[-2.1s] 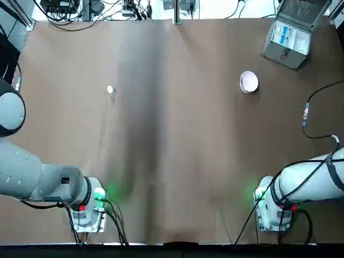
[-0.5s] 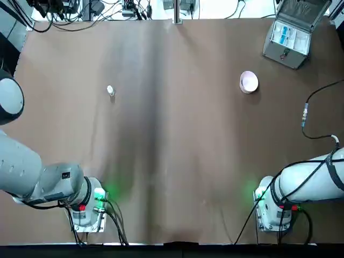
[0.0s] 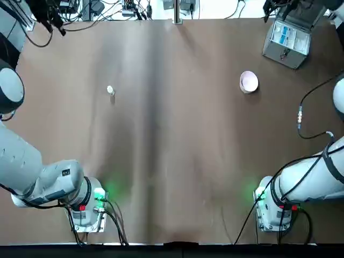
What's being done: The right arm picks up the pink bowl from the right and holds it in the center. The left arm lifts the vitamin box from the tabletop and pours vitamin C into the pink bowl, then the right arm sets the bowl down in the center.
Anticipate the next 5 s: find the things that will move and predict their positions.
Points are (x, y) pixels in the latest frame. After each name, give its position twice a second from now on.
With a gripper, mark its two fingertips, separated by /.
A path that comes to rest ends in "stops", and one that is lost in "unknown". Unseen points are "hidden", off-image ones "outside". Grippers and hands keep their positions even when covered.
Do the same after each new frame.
pink bowl: (249, 82) (249, 82) (249, 82) (249, 82) (249, 82) (249, 82) (249, 82) (249, 82) (249, 82) (239, 73) (228, 64)
left gripper: (52, 32)/(64, 34) (50, 48)/(57, 49) (67, 62)/(69, 57) (82, 78)/(86, 68) (91, 95)/(97, 80) (98, 95)/(103, 79) (104, 95)/(109, 79) (109, 97)/(113, 81) (110, 97)/(114, 82) (112, 94)/(115, 83) (114, 91)/(116, 83)
right gripper: (265, 22)/(283, 19) (255, 44)/(271, 42) (255, 63)/(269, 63) (252, 76)/(263, 76) (254, 80)/(261, 81) (256, 81)/(260, 82) (257, 82)/(259, 83) (257, 82)/(259, 83) (256, 81)/(259, 82) (247, 73)/(249, 74) (237, 64)/(239, 65)

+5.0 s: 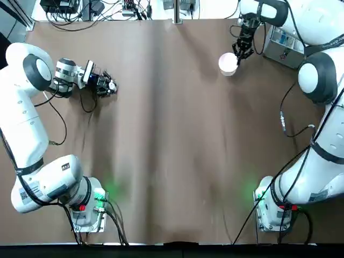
pink bowl: (228, 64) (210, 64) (193, 65) (177, 65) (169, 65) (162, 64) (160, 65) stops
small white vitamin bottle: (112, 86) (120, 69) (128, 53) (135, 38) (144, 34) (152, 34) (154, 34) (155, 36) (156, 37) (156, 40) (158, 42)
left gripper: (114, 91)/(116, 83) (121, 75)/(124, 67) (129, 59)/(132, 51) (136, 45)/(140, 38) (144, 41)/(149, 33) (152, 40)/(157, 32) (153, 40)/(158, 33) (154, 42)/(160, 36) (155, 44)/(161, 39) (155, 46)/(161, 42) (157, 46)/(162, 43)
right gripper: (237, 64)/(239, 65) (218, 65)/(220, 66) (199, 67)/(201, 68) (183, 68)/(185, 69) (174, 67)/(176, 68) (167, 68)/(169, 68) (165, 68)/(166, 69) (164, 67)/(166, 69) stops

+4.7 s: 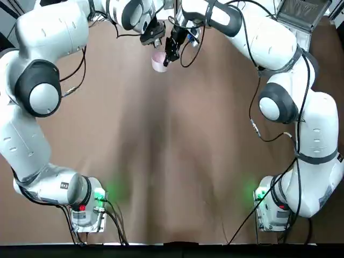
left gripper: (155, 47)/(161, 43) (157, 46)/(163, 43) (159, 46)/(163, 42) (161, 46)/(164, 41) (162, 47)/(164, 41) (161, 47)/(163, 39) (160, 46)/(162, 37) (159, 45)/(161, 36) (160, 45)/(162, 35) (161, 47)/(164, 35) (161, 50)/(164, 35)

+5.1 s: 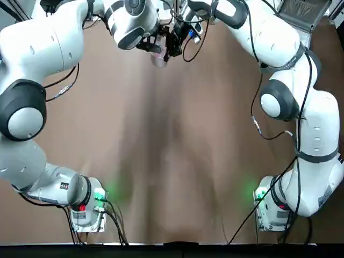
pink bowl: (159, 58) (159, 57) (159, 56) (159, 59) (162, 68) (166, 73) (169, 75) (171, 77) (172, 78) stops
small white vitamin bottle: (159, 42) (158, 42) (152, 40) (142, 30) (135, 26) (127, 33) (119, 45) (112, 56) (108, 68) (106, 80) (106, 83)
left gripper: (161, 51)/(164, 35) (160, 50)/(164, 36) (154, 41)/(157, 35) (143, 35)/(148, 28) (135, 33)/(139, 25) (128, 40)/(131, 31) (121, 51)/(123, 43) (114, 62)/(115, 54) (110, 73)/(111, 65) (107, 85)/(109, 77) (108, 89)/(109, 80)
right gripper: (164, 60)/(167, 61) (164, 60)/(167, 61) (164, 60)/(167, 61) (164, 63)/(166, 64) (168, 73)/(170, 74) (171, 78)/(173, 79) (174, 80)/(176, 81) (176, 81)/(178, 82) (177, 82)/(179, 83) (177, 84)/(179, 85) (178, 77)/(181, 80)

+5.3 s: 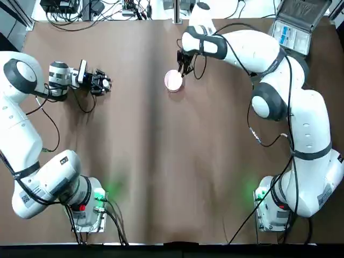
left gripper: (109, 90)/(110, 81) (103, 83)/(106, 69) (96, 71)/(100, 54) (96, 55)/(102, 38) (101, 43)/(108, 25) (106, 34)/(112, 16) (102, 28)/(108, 10) (94, 22)/(101, 5) (91, 20)/(96, 2) (87, 16)/(90, 0) outside
right gripper: (179, 72)/(183, 77) (192, 47)/(197, 52) (212, 25)/(219, 31) (245, 13)/(254, 17) outside outside outside outside outside outside outside

